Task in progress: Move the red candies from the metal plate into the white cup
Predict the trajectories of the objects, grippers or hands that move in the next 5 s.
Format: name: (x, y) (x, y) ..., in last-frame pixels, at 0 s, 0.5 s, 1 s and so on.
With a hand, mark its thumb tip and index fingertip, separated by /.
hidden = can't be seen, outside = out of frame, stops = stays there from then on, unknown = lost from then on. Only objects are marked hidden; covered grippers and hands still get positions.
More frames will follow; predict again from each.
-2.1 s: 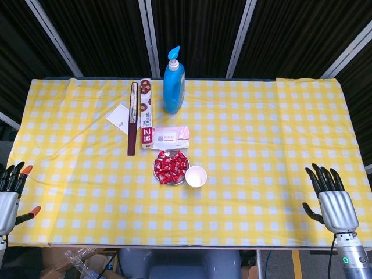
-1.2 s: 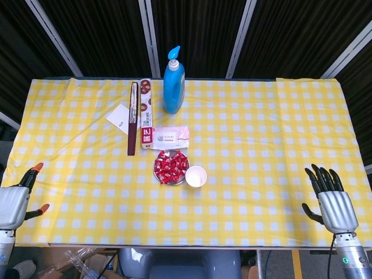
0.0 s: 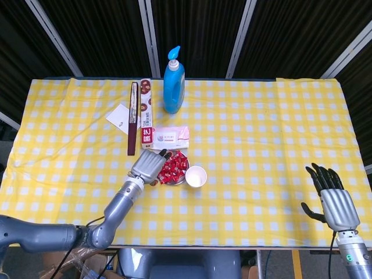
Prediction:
red wrapped candy: (174, 178) (174, 178) (173, 174) (178, 188) (178, 188) (178, 188) (178, 188) hidden (178, 188) stops
red wrapped candy: (164, 177) (164, 177) (167, 173) hidden (175, 162) (190, 166) (201, 173) (200, 180) (197, 181) stops
left robot hand: (157, 181)/(171, 154) (162, 182)/(174, 156) (164, 177)/(171, 163) (164, 171)/(171, 161) (171, 165)/(179, 153) (188, 169)/(197, 155) (198, 175)/(208, 162) (197, 180)/(207, 168) (193, 182)/(205, 168) (192, 184)/(205, 166) (183, 181)/(199, 157)

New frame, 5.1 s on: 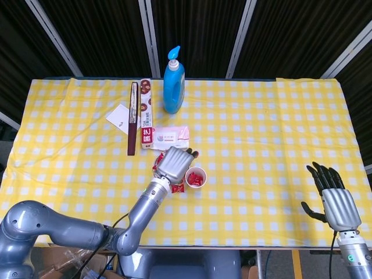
red wrapped candy: hidden (176, 157) (176, 157) hidden (169, 162) (180, 162) (194, 174) (199, 180) stops
left robot hand: (181, 181)/(197, 155) (164, 180)/(178, 149) (166, 179)/(177, 153) (167, 175)/(174, 159) (165, 168)/(172, 158) (175, 165)/(184, 154) (188, 178)/(200, 160) (187, 181)/(203, 157) (171, 178)/(185, 153) (164, 180)/(176, 156) (166, 184)/(176, 163)

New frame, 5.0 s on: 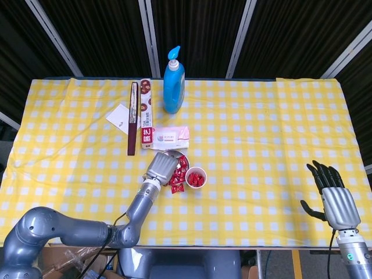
red wrapped candy: (174, 180) (176, 180) (172, 174) (179, 169) (193, 172) (197, 175) stops
left robot hand: (166, 184)/(176, 163) (171, 185)/(178, 169) (167, 177)/(173, 167) (173, 171)/(180, 160) (188, 174)/(197, 162) (192, 179)/(204, 162) (183, 179)/(199, 153) (172, 179)/(185, 151) (175, 183)/(187, 160) (175, 182)/(185, 166) (172, 178)/(178, 167)

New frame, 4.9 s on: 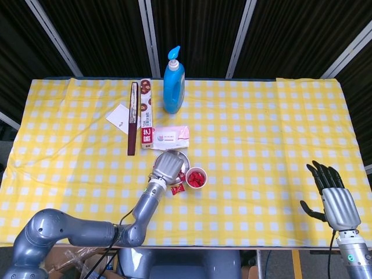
red wrapped candy: hidden (173, 167) (191, 169) (201, 176) stops
left robot hand: (173, 179)/(179, 168) (169, 172)/(176, 161) (187, 174)/(197, 160) (194, 183)/(208, 163) (185, 182)/(200, 158) (159, 187)/(175, 166) (161, 196)/(176, 178) (166, 202)/(184, 184) (169, 204)/(184, 188) (168, 201)/(182, 183) (164, 200)/(180, 179)

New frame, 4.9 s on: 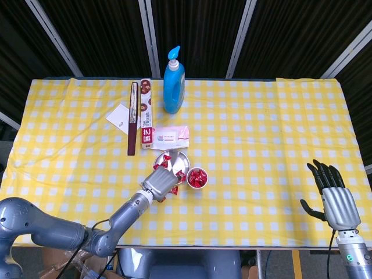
red wrapped candy: (172, 190) (171, 191) (169, 192) (168, 191) (168, 191) (173, 187) (187, 180) (201, 176) stops
left robot hand: (164, 199)/(180, 178) (164, 203)/(180, 183) (163, 203)/(176, 187) (164, 199)/(174, 187) (165, 196)/(173, 187) (169, 193)/(178, 183) (180, 188)/(192, 173) (194, 183)/(205, 170) (196, 183)/(209, 163) (169, 174)/(181, 142) (111, 187)/(114, 147)

